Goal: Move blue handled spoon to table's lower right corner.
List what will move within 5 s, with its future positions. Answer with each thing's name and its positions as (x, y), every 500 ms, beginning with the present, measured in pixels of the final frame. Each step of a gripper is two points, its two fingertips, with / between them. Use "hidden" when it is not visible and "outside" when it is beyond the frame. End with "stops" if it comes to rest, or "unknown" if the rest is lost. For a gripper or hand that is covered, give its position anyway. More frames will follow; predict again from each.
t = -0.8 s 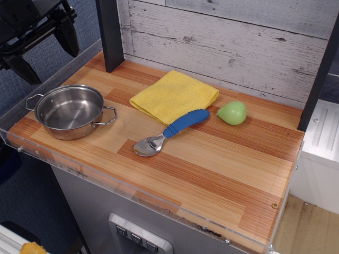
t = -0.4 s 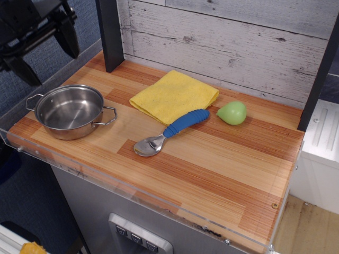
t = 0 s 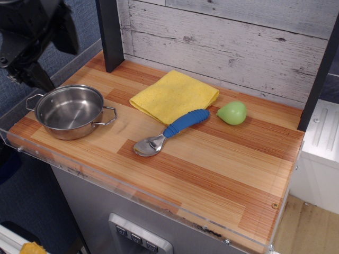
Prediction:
black robot gripper: (51, 90)/(75, 53) (60, 82)/(91, 53) (69, 75)/(107, 54) (85, 62)/(126, 55) (109, 53)/(146, 63) (132, 73)/(166, 84) (149, 91)/(180, 106) (165, 110)/(194, 127) (168, 116)/(196, 133) (174, 122)/(192, 134) (177, 124)/(192, 134)

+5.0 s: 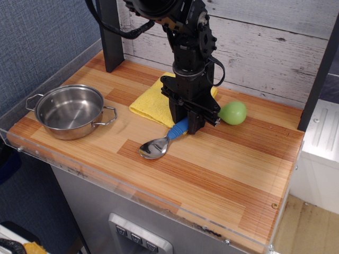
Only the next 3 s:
blue handled spoon: (174, 133) (180, 121) (185, 110) (205, 120) (218, 150) (229, 175) (229, 174)
black robot gripper: (177, 124)/(192, 134) (184, 110)/(200, 120) (191, 96)/(208, 106) (213, 106)/(231, 117) (227, 139)/(243, 151) (237, 165)/(254, 179) (236, 166)/(255, 183)

